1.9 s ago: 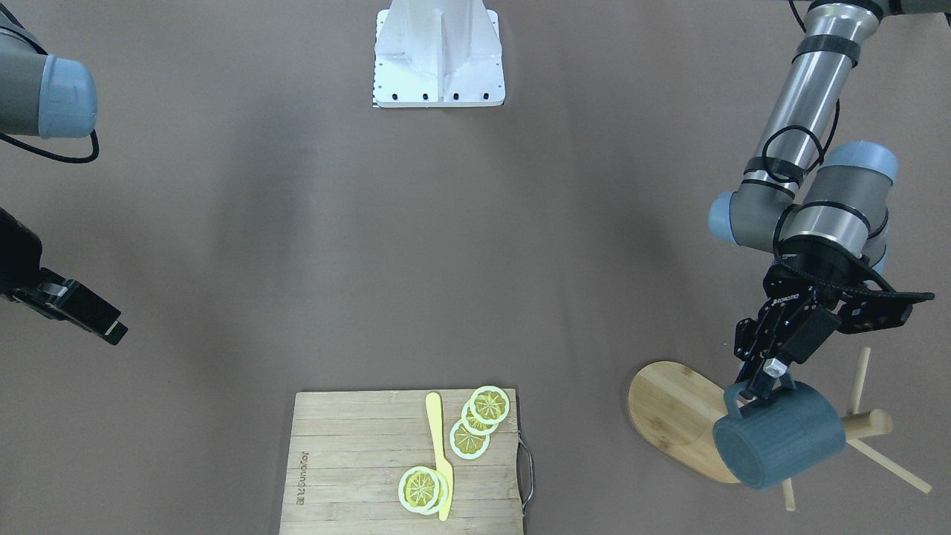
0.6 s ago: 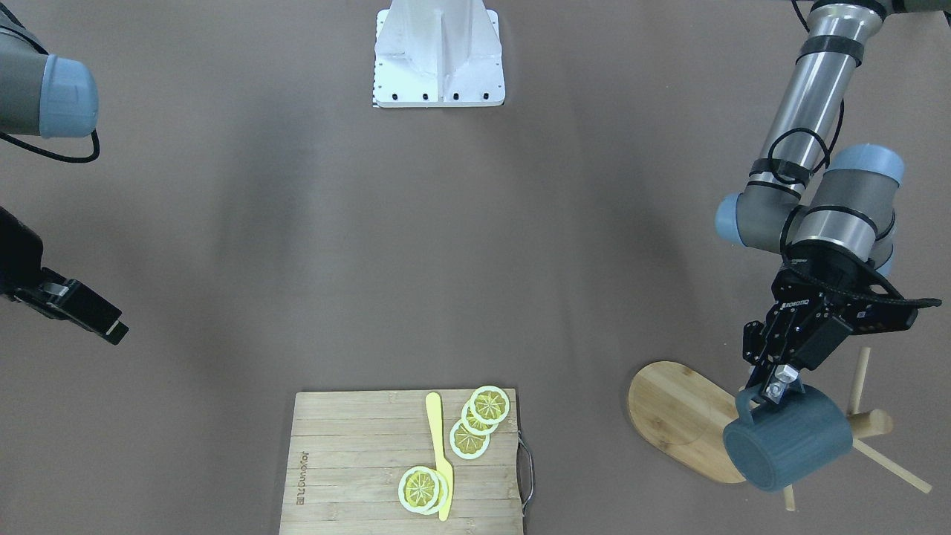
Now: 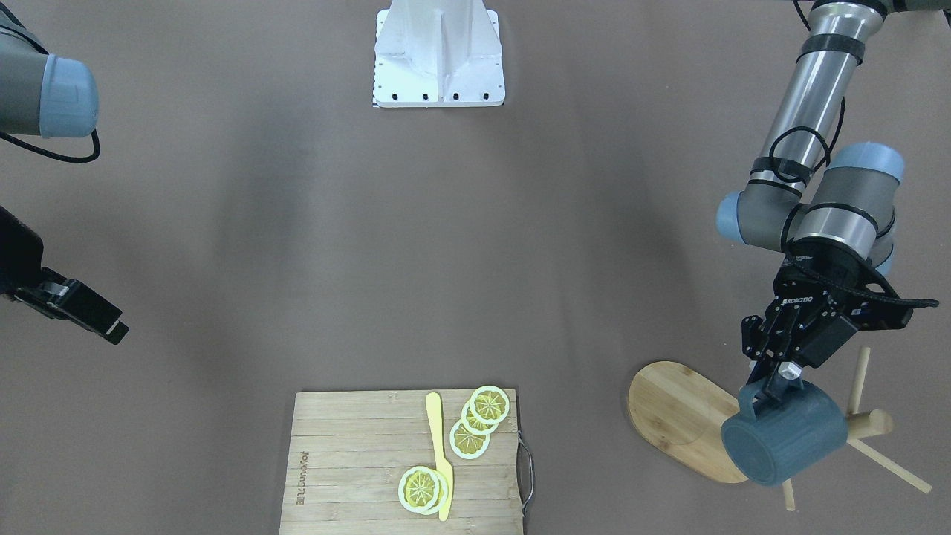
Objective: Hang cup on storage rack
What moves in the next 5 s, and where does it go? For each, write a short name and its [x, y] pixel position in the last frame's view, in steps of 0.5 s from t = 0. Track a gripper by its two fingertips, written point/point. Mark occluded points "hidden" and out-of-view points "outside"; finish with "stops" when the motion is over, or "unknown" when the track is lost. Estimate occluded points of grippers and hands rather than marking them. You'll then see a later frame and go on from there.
robot's left gripper: [754, 397]/[767, 398] [755, 395]/[770, 397] [762, 393]/[777, 395] [764, 393]/[780, 395] [765, 393]/[782, 395] [766, 392]/[797, 397] [772, 392]/[816, 399] [775, 368]/[856, 377] [793, 313]/[881, 315] [887, 259]/outside outside

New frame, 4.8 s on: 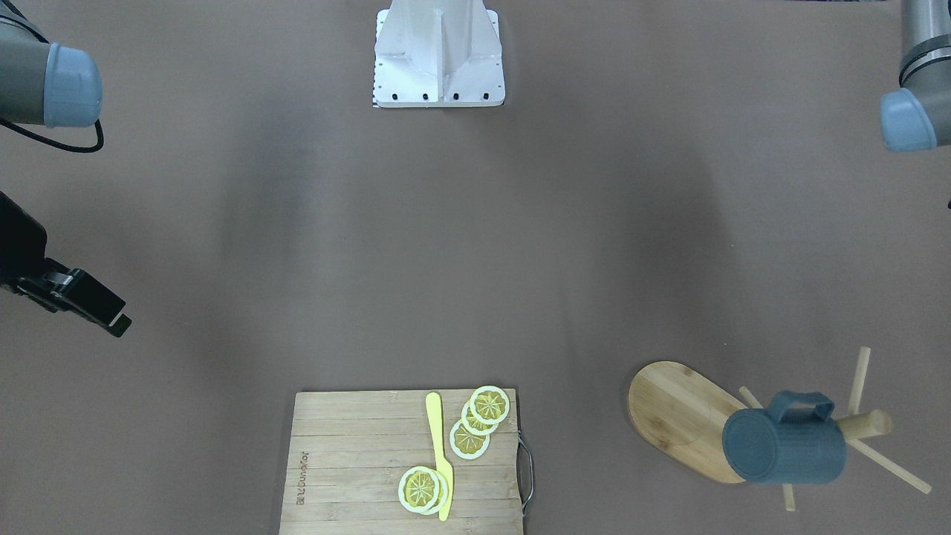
robot's right gripper: [123, 329]/[64, 306] [111, 330]/[51, 307] [70, 339]/[5, 315] outside outside outside outside outside outside outside outside

